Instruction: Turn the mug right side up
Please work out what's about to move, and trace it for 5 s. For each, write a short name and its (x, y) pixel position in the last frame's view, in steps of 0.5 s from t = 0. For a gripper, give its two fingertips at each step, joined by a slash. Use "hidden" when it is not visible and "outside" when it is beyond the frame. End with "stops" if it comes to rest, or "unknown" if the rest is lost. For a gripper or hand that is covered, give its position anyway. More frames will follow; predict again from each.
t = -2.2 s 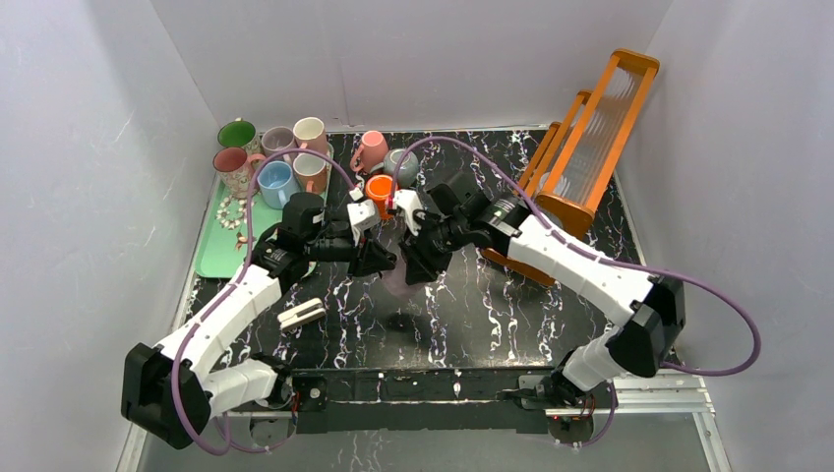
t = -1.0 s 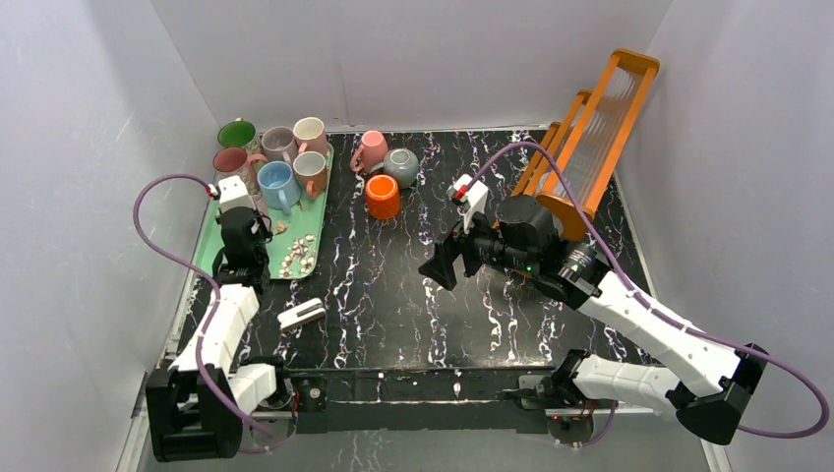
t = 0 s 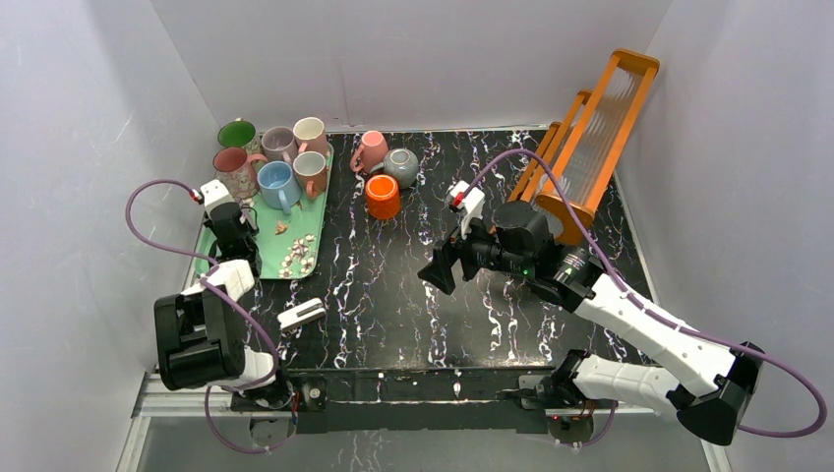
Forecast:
orange mug: (382, 197) (382, 197) (382, 197) (382, 197) (382, 197) (382, 197) (382, 197) (382, 198) (383, 201) (383, 203) (394, 229)
robot's left gripper: (231, 225)/(235, 224) (233, 238)/(240, 235) (236, 228)/(240, 226) (236, 215)/(240, 214) (224, 218)/(250, 207) (258, 200)/(294, 192) (316, 231)/(348, 239) (285, 237)/(323, 237) stops
robot's right gripper: (418, 272)/(442, 245) (424, 272)/(448, 243) (425, 274)/(448, 244) (423, 274)/(446, 245) (419, 264)/(447, 243) (402, 233)/(437, 219) (385, 200)/(418, 185) (383, 181)/(406, 172) (374, 183)/(393, 175) (383, 192)/(398, 186) (397, 223)/(411, 216)

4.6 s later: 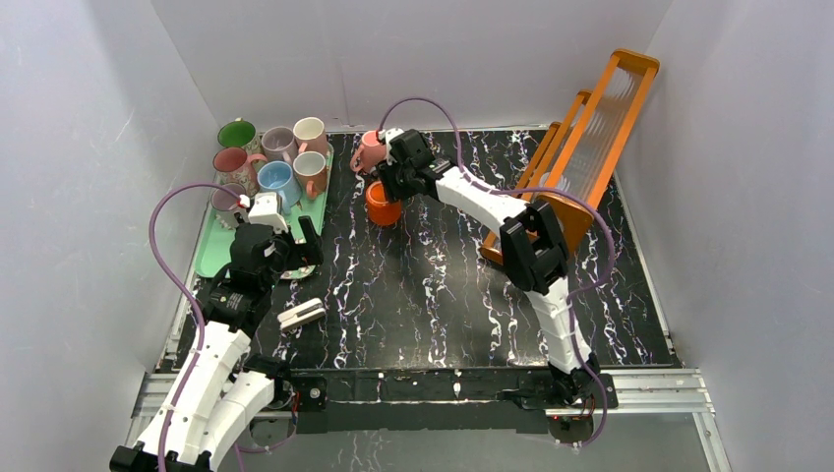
orange mug: (383, 203) (399, 238) (403, 244) (403, 244) (411, 250) (422, 262) (421, 260) (414, 261) (398, 265) (390, 265) (385, 265)
robot's left gripper: (282, 242)/(320, 240) (281, 242)/(320, 240) (278, 242)/(317, 239) (275, 241)/(314, 238) (273, 242)/(313, 238) (273, 241)/(312, 237) (277, 239)/(314, 236) (326, 230)/(351, 236) (364, 230)/(371, 241) (367, 230)/(369, 236) (370, 229)/(372, 234)
robot's right gripper: (385, 197)/(400, 191) (403, 232)/(417, 225) (391, 217)/(407, 209) (380, 222)/(396, 213) (389, 241)/(403, 230) (404, 254)/(409, 250) (402, 249)/(405, 245) (394, 246)/(397, 242) (382, 247)/(384, 243) (375, 245)/(376, 240) (372, 241)/(372, 236)

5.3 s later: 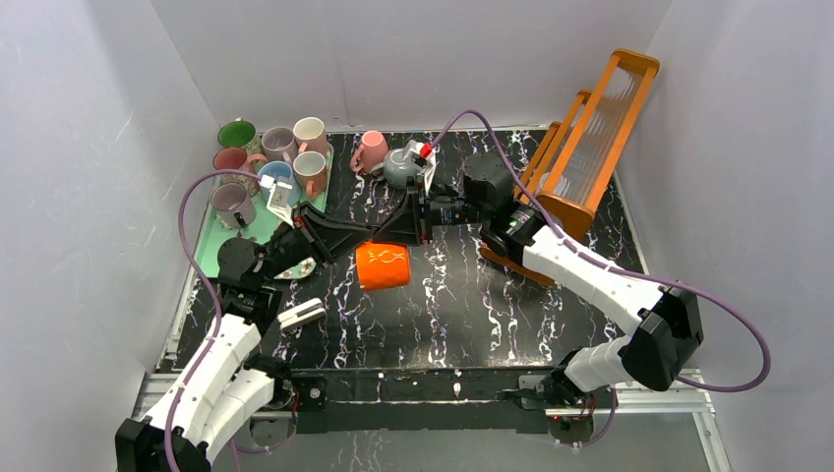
orange mug: (382, 265) (375, 264) (341, 263) (292, 255) (272, 241) (269, 229) (267, 222) stops
robot's left gripper: (372, 231)/(372, 232) (368, 233)/(369, 234) (342, 229)/(343, 230) (289, 226)/(291, 226) (264, 208)/(266, 208) (262, 206)/(264, 206) (259, 198)/(261, 198) (251, 194)/(263, 192) (247, 176)/(269, 171) (329, 170)/(347, 176) (365, 186)/(376, 199)
robot's right gripper: (372, 238)/(373, 234) (376, 244)/(383, 226) (391, 254)/(402, 227) (408, 269)/(420, 239) (413, 274)/(424, 242) (413, 275)/(425, 245) (413, 273)/(426, 242) (414, 270)/(428, 240) (417, 257)/(440, 238) (423, 257)/(447, 238) (429, 258)/(453, 236)

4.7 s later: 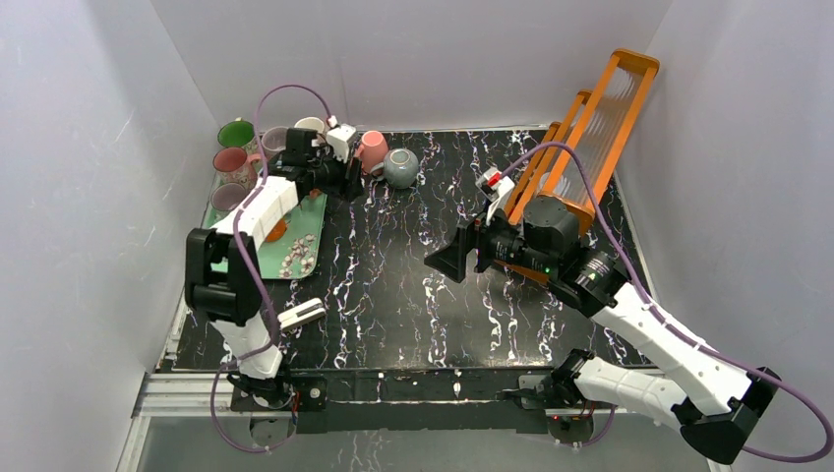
round gray mug: (400, 167) (400, 167) (400, 167) (400, 167) (401, 169) (403, 176) (394, 186) (381, 178) (368, 188) (374, 202) (379, 210)
robot's left gripper: (348, 183)/(363, 192) (374, 177)/(383, 193) (378, 166)/(387, 185) (379, 164)/(387, 184) (385, 166)/(392, 184) (388, 180)/(389, 183) (378, 197)/(380, 199) (365, 193)/(368, 195) (353, 207)/(357, 207) (360, 229)/(363, 229) (371, 232)/(373, 231)
robot's right gripper: (425, 258)/(449, 238) (429, 257)/(453, 234) (427, 253)/(451, 230) (424, 253)/(448, 229) (424, 253)/(448, 229) (428, 251)/(452, 226) (430, 253)/(454, 231) (431, 251)/(458, 234) (419, 252)/(447, 231) (395, 247)/(418, 214) (384, 253)/(389, 236)

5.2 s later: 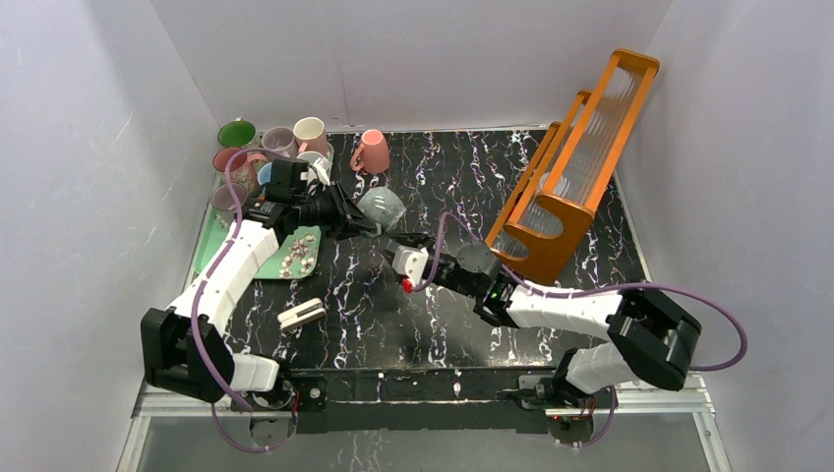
round gray mug: (380, 209) (381, 209) (379, 210) (384, 218) (401, 239) (422, 265) (413, 268) (405, 271) stops
robot's left gripper: (373, 231)/(375, 229) (375, 232)/(377, 230) (375, 231)/(377, 229) (371, 237)/(375, 232) (363, 238)/(374, 231) (342, 236)/(358, 236) (330, 247)/(350, 248) (331, 251)/(351, 252) (335, 252)/(354, 254) (335, 250)/(354, 250) (339, 258)/(357, 257)
robot's right gripper: (378, 249)/(384, 233) (373, 244)/(380, 227) (375, 235)/(378, 228) (376, 239)/(376, 237) (399, 264)/(399, 262) (416, 281)/(415, 279) (411, 302)/(410, 300) (403, 308)/(398, 303) (398, 315)/(385, 299) (389, 295)/(394, 264) (405, 283)/(425, 264)

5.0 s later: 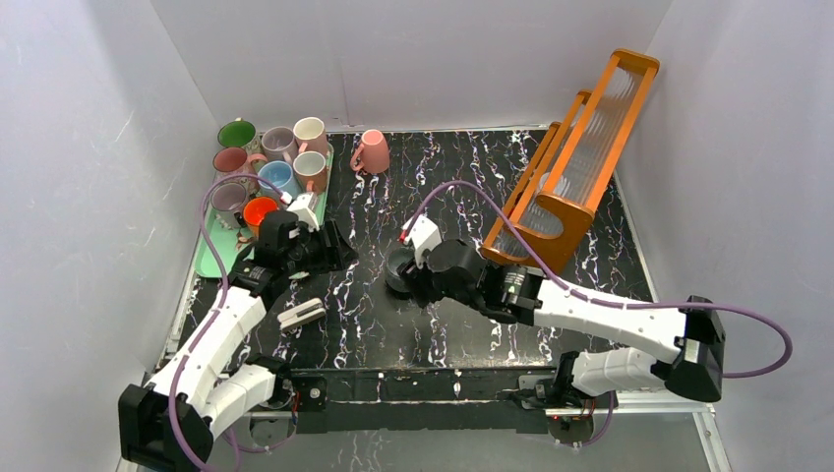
round gray mug: (405, 271) (405, 271) (403, 271) (399, 272) (399, 272) (398, 272) (382, 262) (364, 249) (332, 228) (304, 213) (302, 213)
robot's left gripper: (339, 257)/(357, 257) (345, 268)/(363, 267) (354, 278)/(370, 277) (364, 284)/(381, 285) (377, 283)/(395, 288) (386, 285)/(404, 291) (387, 291)/(390, 292) (368, 275)/(372, 276) (317, 234)/(321, 234) (297, 235)/(300, 235) (300, 237)/(303, 237)
robot's right gripper: (405, 283)/(424, 264) (433, 271)/(443, 266) (420, 289)/(428, 285) (400, 288)/(413, 283) (426, 248)/(452, 243) (441, 243)/(479, 235) (440, 245)/(478, 237) (435, 252)/(471, 240) (429, 262)/(463, 248) (425, 267)/(457, 251) (423, 271)/(454, 254)

